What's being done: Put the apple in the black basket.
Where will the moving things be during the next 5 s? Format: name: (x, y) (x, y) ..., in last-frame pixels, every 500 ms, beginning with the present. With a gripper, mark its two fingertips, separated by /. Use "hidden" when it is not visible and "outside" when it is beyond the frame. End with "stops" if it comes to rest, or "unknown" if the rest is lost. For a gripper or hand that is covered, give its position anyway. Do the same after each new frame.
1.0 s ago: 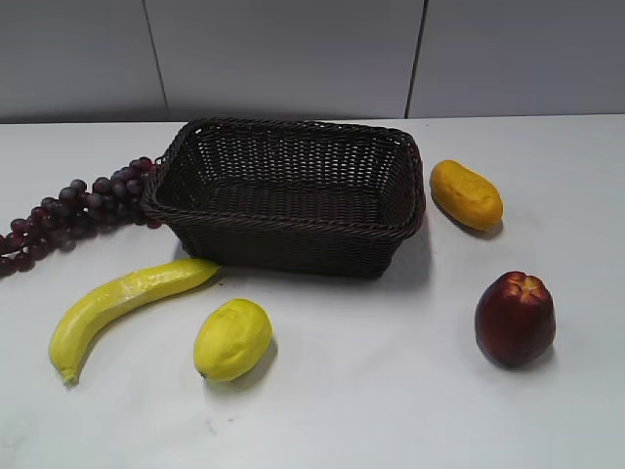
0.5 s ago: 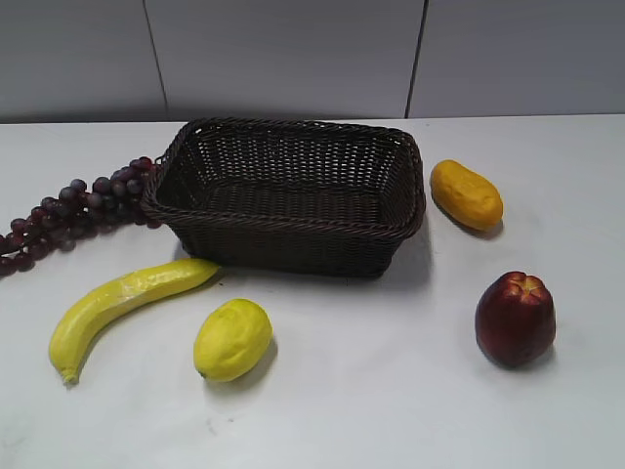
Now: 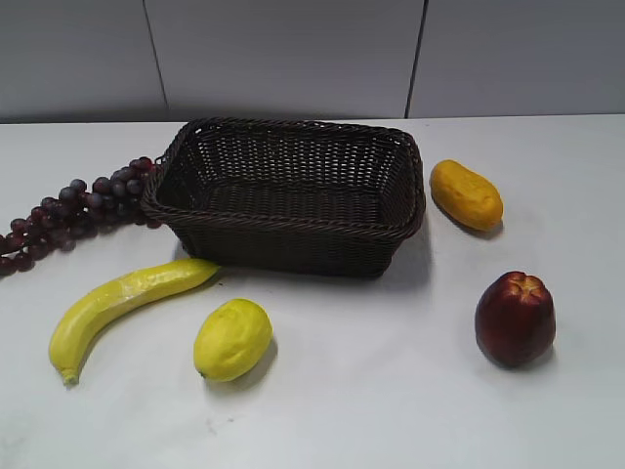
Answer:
dark red apple: (515, 319) (515, 319) (515, 319) (515, 319) (515, 319) (515, 319) (515, 319) (531, 314) (523, 214) (443, 115) (327, 159)
robot's right gripper: outside outside outside (623, 236)/outside (528, 257)/(592, 253) (495, 288)/(556, 285) (489, 303)/(547, 303) (501, 310)/(559, 308) (509, 185)/(571, 181) (401, 80)/(454, 75) (297, 152)/(341, 142)

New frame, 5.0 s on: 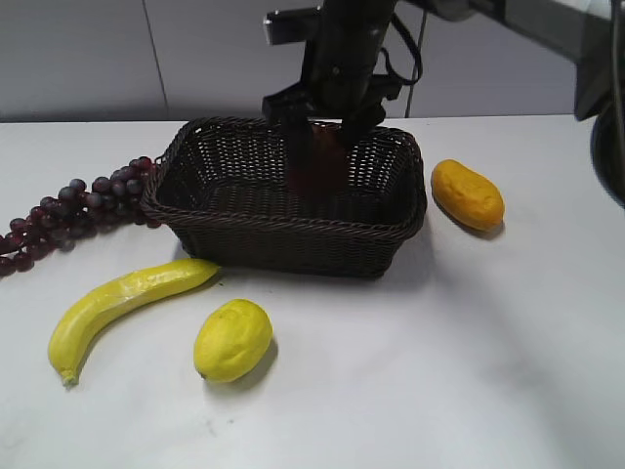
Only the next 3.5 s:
dark red apple: (317, 162) (315, 193) stops
robot's right gripper: (296, 161)/(339, 151) (297, 190)/(339, 179) (291, 162)/(339, 149) (351, 70)/(402, 65) (547, 80)/(605, 82) outside outside outside

